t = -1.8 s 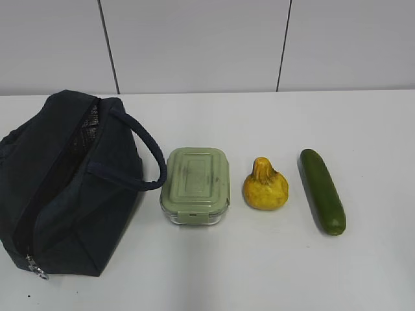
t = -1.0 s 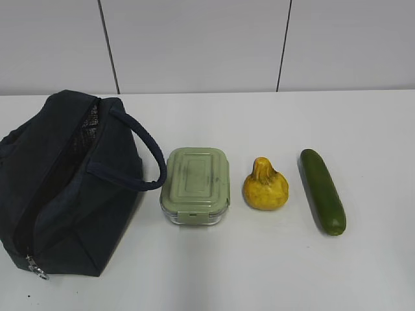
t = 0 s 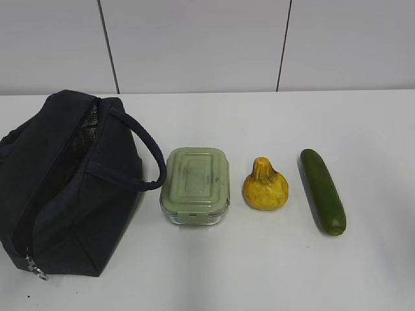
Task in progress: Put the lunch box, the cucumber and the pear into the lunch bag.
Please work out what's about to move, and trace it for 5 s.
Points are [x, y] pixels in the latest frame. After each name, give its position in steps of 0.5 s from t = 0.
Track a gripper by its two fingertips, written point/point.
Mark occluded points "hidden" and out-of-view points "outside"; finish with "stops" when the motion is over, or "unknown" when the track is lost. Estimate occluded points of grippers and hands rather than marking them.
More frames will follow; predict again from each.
green cucumber: [323, 192] [323, 192] [323, 192] [323, 192] [323, 192] [320, 190] [238, 132] [157, 75] [89, 67] [60, 109] [56, 147]
robot's left gripper: outside outside outside/[18, 172] [24, 182]/[25, 182] stops
robot's right gripper: outside outside [371, 140]/[403, 137] [347, 140]/[375, 138] [322, 163]/[350, 158] [307, 179]/[333, 175] [309, 197]/[330, 193] [213, 96]/[233, 96] [51, 41]/[79, 48] [57, 127]/[81, 127] [43, 121]/[83, 116]

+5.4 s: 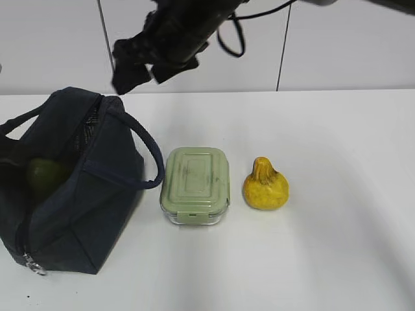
green cucumber: [53, 174] [45, 185] [45, 185] [45, 185] [45, 185] [45, 185] [45, 187] [43, 194] [40, 198] stops
yellow pear: [265, 186] [265, 186] [265, 186] [258, 156] [250, 126] [120, 69] [58, 125] [79, 164] [71, 170] [60, 177] [61, 176]
robot's right gripper: [127, 85]/[160, 76] [228, 131]/[256, 117] [246, 159]/[271, 144] [247, 173]/[269, 160] [255, 143]/[263, 139] [124, 40]/[133, 40] [59, 97]/[69, 97] [73, 139]/[99, 132] [166, 92]/[190, 87] [230, 151]/[251, 162] [213, 173]/[233, 188]

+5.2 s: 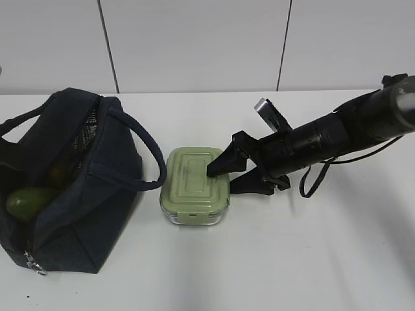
dark blue lunch bag: [69, 183] [69, 183] [69, 183] [69, 183] [70, 183] [73, 183] [80, 178] [84, 176] [81, 180] [80, 182] [78, 183]
green-lidded lunch box: [195, 185] [198, 177] [201, 169] [208, 129] [131, 94] [90, 90] [126, 141] [127, 147] [91, 159] [88, 166] [91, 174]
green cucumber: [40, 198] [40, 198] [40, 198] [40, 198] [43, 197] [51, 196] [71, 197] [74, 201] [70, 217] stops
yellow pear: [62, 176] [62, 176] [62, 176] [62, 176] [65, 176] [71, 178] [80, 174] [88, 176] hidden hidden [66, 188]
robot's left gripper: [21, 184]/[21, 184] [21, 184]/[21, 184] [21, 185]/[21, 185] [20, 185]/[20, 185] [20, 185]/[20, 185] [32, 179]/[32, 179] [35, 168]/[35, 168] [43, 162]/[43, 162] [42, 169]/[42, 169] [43, 170]/[43, 170] [40, 171]/[40, 171]
robot's right gripper: [209, 173]/[228, 188] [207, 179]/[223, 192] [209, 181]/[221, 192] [221, 122]/[233, 133] [143, 52]/[161, 64] [101, 76]/[123, 87] [135, 129]/[157, 131] [134, 138]/[156, 142] [82, 148]/[106, 151] [70, 155]/[98, 156] [101, 110]/[130, 105]

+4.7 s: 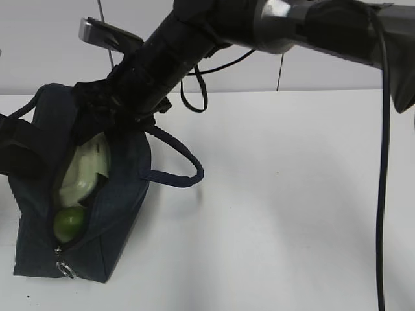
dark blue lunch bag: [79, 183] [78, 183] [78, 183] [79, 183] [107, 173] [171, 157] [193, 159] [200, 163] stops
green-lidded lunch box: [88, 168] [93, 176] [93, 178] [101, 179] [129, 170] [188, 154] [204, 156] [208, 160] stops
green cucumber: [71, 219] [70, 219] [70, 218] [68, 215] [84, 202] [140, 181] [171, 180] [184, 183] stops
yellow pear: hidden [66, 188] [66, 188] [65, 186] [94, 177] [160, 163] hidden hidden hidden hidden hidden
robot's left gripper: [42, 171]/[42, 171] [40, 172]/[40, 172] [39, 171]/[39, 171] [37, 171]/[37, 171] [63, 151]/[63, 151] [139, 135]/[139, 135] [138, 125]/[152, 127] [114, 64]/[131, 68] [95, 109]/[112, 118] [93, 142]/[108, 155] [97, 138]/[110, 147]
robot's right gripper: [76, 137]/[106, 136] [117, 106]/[147, 101] [118, 119]/[148, 115] [139, 150]/[139, 150] [165, 133]/[165, 133] [229, 127]/[229, 127] [219, 126]/[240, 121] [224, 98]/[252, 89] [243, 139]/[270, 122] [240, 202]/[264, 177] [238, 196]/[263, 173]

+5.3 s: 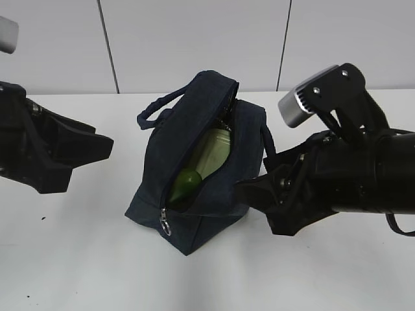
green-lidded lunch box: [208, 161] [208, 161] [208, 161] [208, 161] [209, 161] [209, 161] [212, 161] [214, 161] [215, 161] stops
robot's left gripper: [97, 138]/[110, 147] [97, 138]/[110, 147] [97, 138]/[110, 147] [97, 137]/[110, 146] [98, 130]/[111, 137] stops
robot's right gripper: [238, 195]/[263, 173] [261, 204]/[286, 181] [236, 223]/[262, 199] [215, 257]/[236, 231] [188, 281]/[207, 257] [154, 260]/[171, 242] [158, 243]/[174, 231] [157, 243]/[173, 231] [154, 237]/[171, 225] [155, 235]/[167, 227] [160, 228]/[170, 222]

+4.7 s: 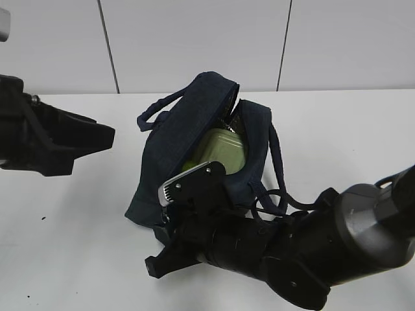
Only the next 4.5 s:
robot's left gripper: [99, 130]/[112, 137] [100, 132]/[114, 139] [100, 132]/[114, 139] [102, 129]/[115, 134] [115, 158]/[127, 165] [126, 170]/[135, 184] [138, 168]/[145, 183] [152, 167]/[157, 176] [159, 173]/[159, 173] [163, 175]/[163, 175]
robot's right gripper: [158, 232]/[168, 225] [163, 226]/[170, 222] [166, 225]/[166, 225] [174, 216]/[174, 216] [181, 194]/[181, 194] [168, 156]/[168, 156] [170, 157]/[170, 156] [170, 158]/[171, 158] [182, 137]/[183, 137] [214, 109]/[215, 109]

